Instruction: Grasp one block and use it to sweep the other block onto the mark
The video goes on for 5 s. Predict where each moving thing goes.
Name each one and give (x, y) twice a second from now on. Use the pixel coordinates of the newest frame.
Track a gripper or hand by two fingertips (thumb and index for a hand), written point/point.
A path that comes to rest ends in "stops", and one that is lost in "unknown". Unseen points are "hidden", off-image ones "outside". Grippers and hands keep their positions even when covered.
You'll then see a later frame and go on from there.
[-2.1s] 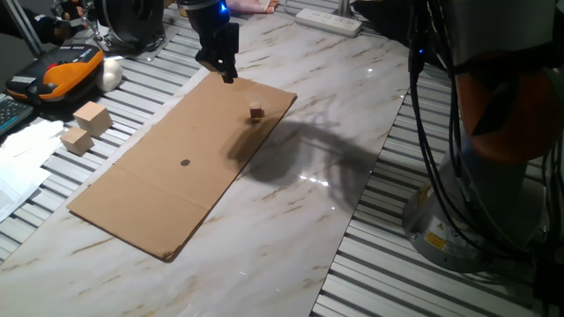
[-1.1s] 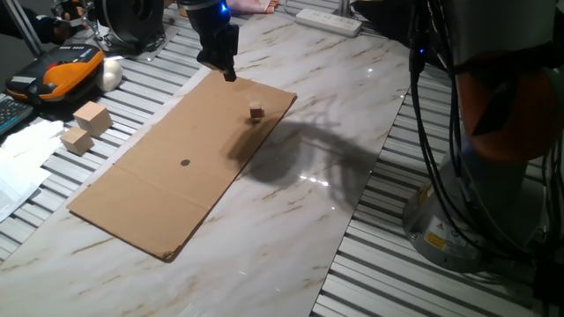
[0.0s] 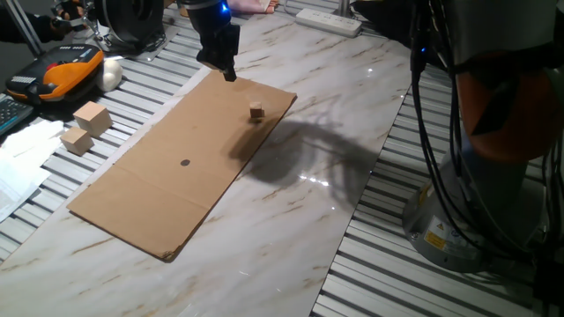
small wooden cube: (256, 110) (256, 110) (256, 110) (256, 110) (256, 110) (256, 110) (256, 110) (256, 110) (250, 114) (244, 117) (243, 117)
human hand: outside outside outside outside outside outside outside (289, 39)/(279, 45) (287, 87)/(267, 100) (281, 69)/(261, 78) (281, 28)/(271, 33)
gripper: (231, 78)/(231, 78) (231, 78)/(231, 78) (231, 78)/(231, 78) (230, 76)/(230, 76) (236, 59)/(236, 59) (249, 56)/(249, 56) (253, 63)/(257, 58) (245, 82)/(256, 71) (242, 82)/(254, 71) (242, 82)/(254, 71) (239, 86)/(252, 75)

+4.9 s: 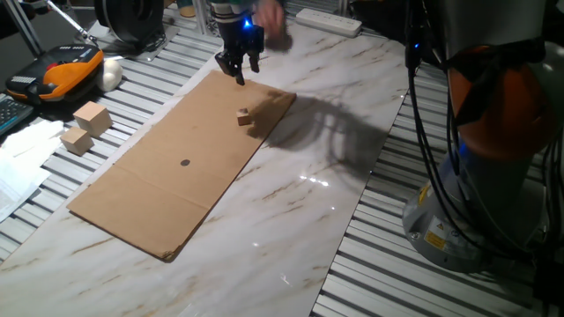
gripper: (241, 83)/(254, 72) (236, 93)/(250, 83) (236, 100)/(249, 91) (237, 109)/(252, 101) (237, 111)/(253, 105) (236, 113)/(252, 107) (236, 115)/(253, 109) (236, 116)/(253, 110) (240, 116)/(250, 112) stops

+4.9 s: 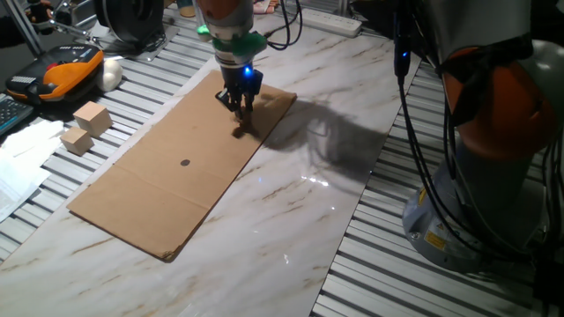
small wooden cube: (244, 115) (243, 117) (243, 117) (243, 117) (243, 118) (243, 118) (242, 119) (239, 121) (232, 121) (228, 125) (222, 130)
gripper: (240, 115)/(248, 110) (239, 116)/(246, 109) (239, 115)/(246, 109) (239, 116)/(246, 109) (240, 116)/(245, 108) (240, 116)/(245, 108) (240, 116)/(245, 108) (237, 118)/(242, 110) (231, 120)/(237, 112) (227, 122)/(233, 114) (222, 126)/(227, 118)

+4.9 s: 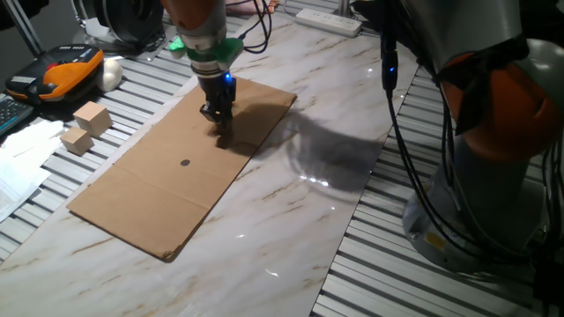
small wooden cube: (223, 129) (217, 134) (211, 138) (204, 143) (198, 149) (192, 154) (186, 160) stops
gripper: (222, 126)/(227, 118) (215, 131)/(221, 124) (209, 136)/(215, 128) (205, 142)/(212, 134) (198, 150)/(206, 142) (190, 155)/(198, 147) (183, 163)/(192, 155) (180, 165)/(190, 158) (177, 166)/(193, 155) (175, 164)/(197, 147) (188, 152)/(198, 143)

